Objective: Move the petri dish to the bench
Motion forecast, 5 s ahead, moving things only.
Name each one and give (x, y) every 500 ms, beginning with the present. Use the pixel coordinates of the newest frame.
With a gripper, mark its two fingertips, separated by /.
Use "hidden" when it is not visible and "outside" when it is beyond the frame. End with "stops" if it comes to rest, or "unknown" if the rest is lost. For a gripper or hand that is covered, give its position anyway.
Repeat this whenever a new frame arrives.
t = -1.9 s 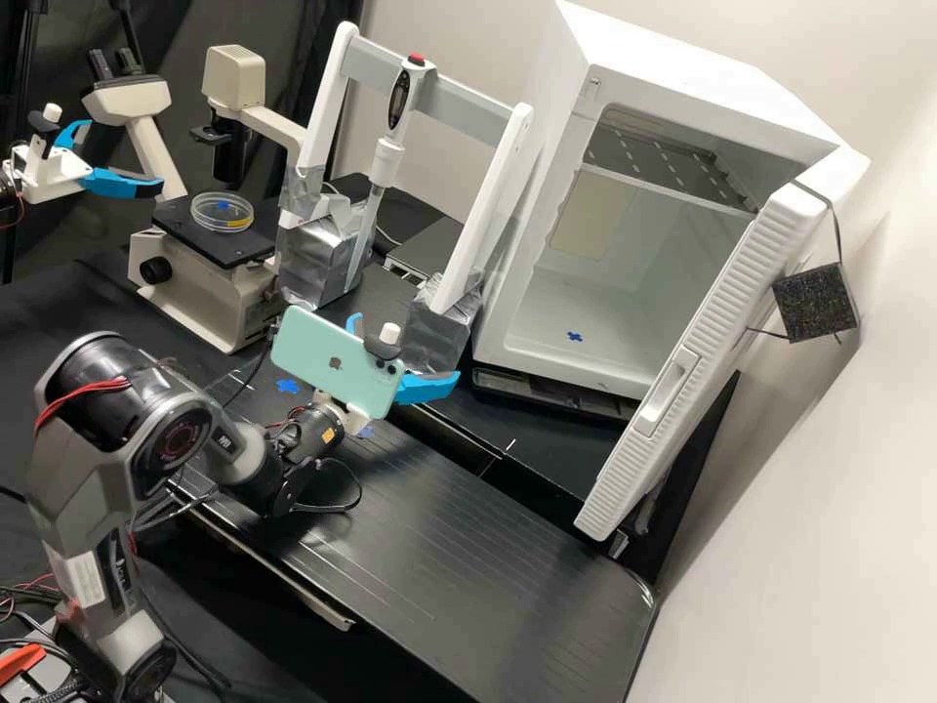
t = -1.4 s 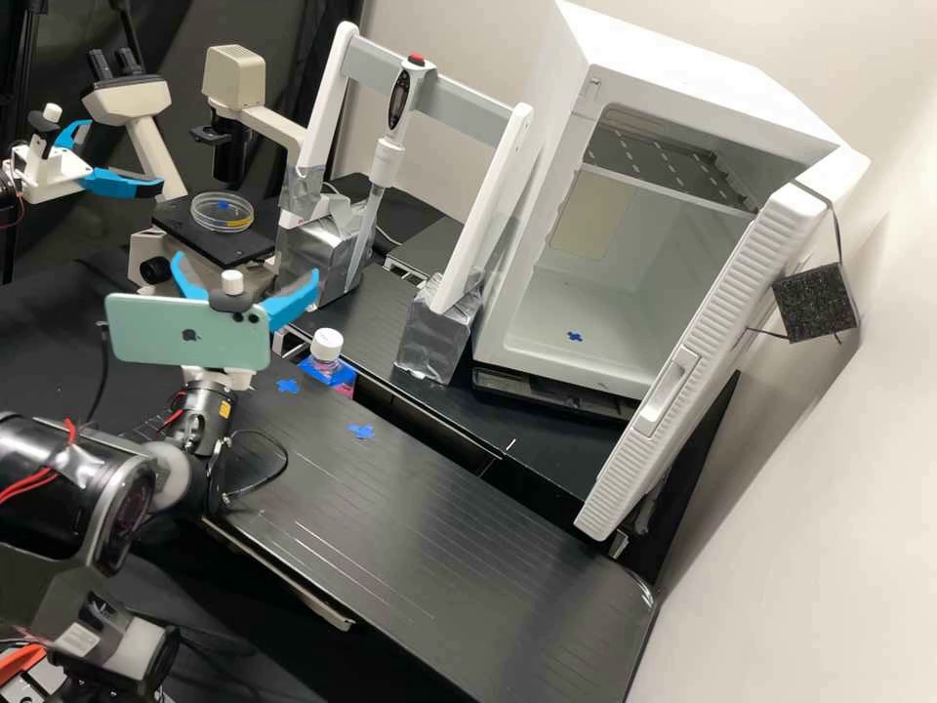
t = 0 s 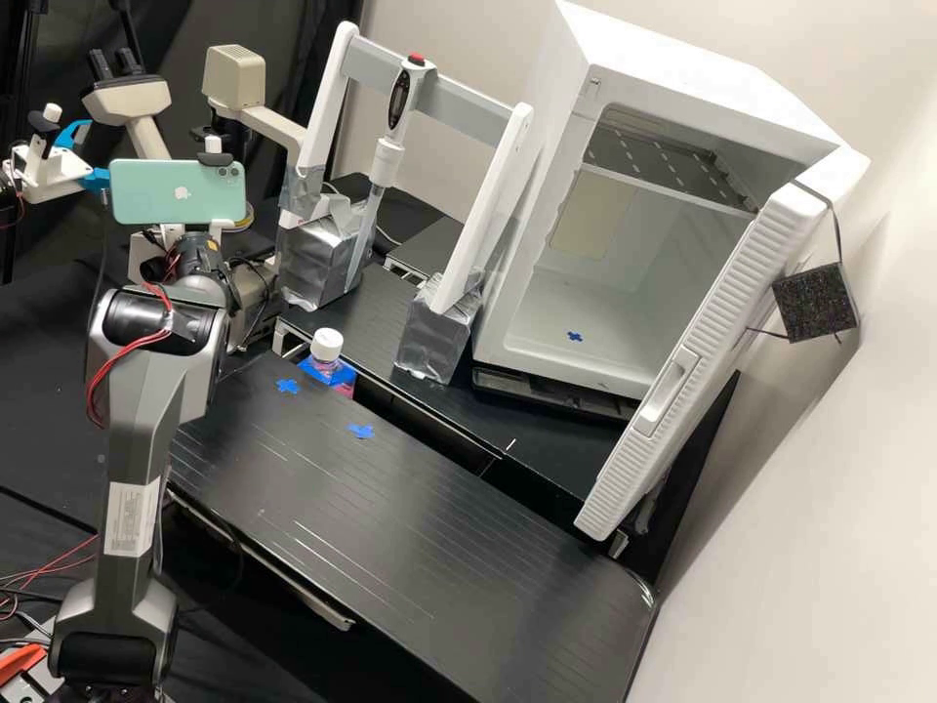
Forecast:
robot's right gripper: (234, 185)/(128, 176) (264, 200)/(164, 189) (273, 206)/(176, 195) (277, 216)/(183, 191) (271, 212)/(175, 197) (278, 211)/(184, 195) (267, 215)/(208, 202) (264, 214)/(204, 202) (264, 213)/(204, 201) (262, 214)/(202, 201) (240, 219)/(177, 207)

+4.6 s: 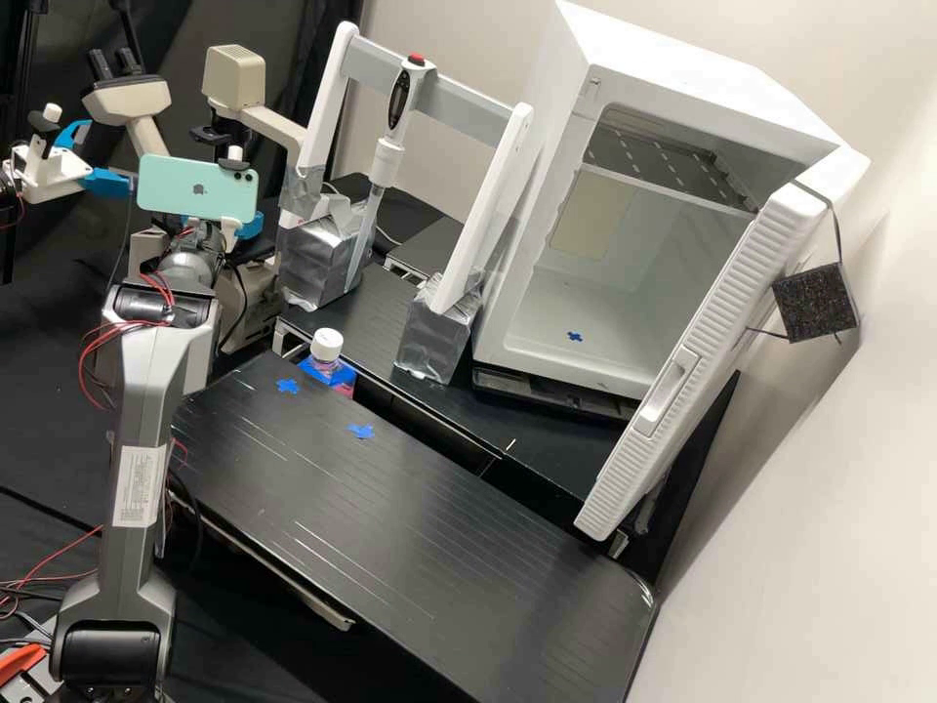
clear petri dish: (221, 212) hidden hidden hidden (208, 286) (268, 350) (348, 417) (368, 431) stops
robot's right gripper: (257, 214)/(197, 201) (239, 221)/(176, 209) (253, 223)/(189, 210) (252, 233)/(183, 219) (246, 298)/(170, 286) (308, 358)/(232, 343) (384, 436)/(318, 409) (403, 469)/(341, 434) (421, 482)/(325, 427) (418, 472)/(321, 420) (452, 413)/(358, 344)

